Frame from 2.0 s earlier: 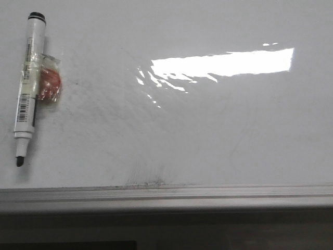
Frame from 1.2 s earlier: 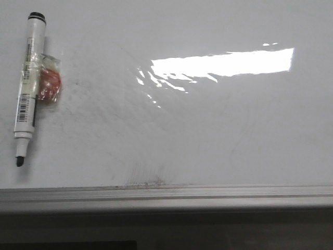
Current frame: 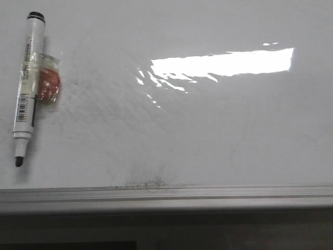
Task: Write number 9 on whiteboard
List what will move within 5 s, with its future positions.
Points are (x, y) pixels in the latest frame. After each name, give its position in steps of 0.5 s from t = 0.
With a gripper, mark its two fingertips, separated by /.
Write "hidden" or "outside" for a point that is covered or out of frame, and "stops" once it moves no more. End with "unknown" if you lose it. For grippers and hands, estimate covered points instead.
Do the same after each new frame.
white marker with taped red magnet: (32, 84) (32, 84) (32, 84) (32, 84) (32, 84) (32, 84) (65, 82) (70, 71) (81, 62) (86, 63) (86, 68)
left gripper: outside outside outside outside outside (44, 113)/(37, 109) (64, 116)/(56, 109) (61, 111)/(51, 96) (66, 109)/(56, 86) (64, 103)/(55, 77) (55, 94)/(46, 67)
right gripper: outside outside outside outside outside outside outside (325, 38)/(332, 58) (207, 28)/(239, 37) (116, 27)/(158, 29) (96, 34)/(127, 38)

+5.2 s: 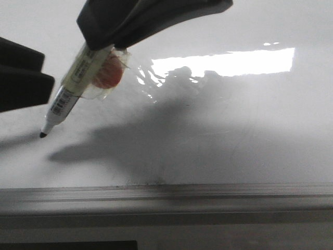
white marker with taped red magnet: (86, 70) (116, 29) (137, 4) (149, 17) (166, 71) (125, 69) (83, 66) (47, 63) (37, 63) stops
left gripper: (51, 90)/(43, 63) outside outside outside outside outside outside (57, 78)/(49, 79) (47, 78)/(40, 83) outside outside
right gripper: (87, 37)/(114, 42) outside outside outside (174, 34)/(199, 45) (136, 25)/(180, 43) (97, 17)/(161, 42) (67, 11)/(146, 41) (67, 16)/(146, 45) outside outside

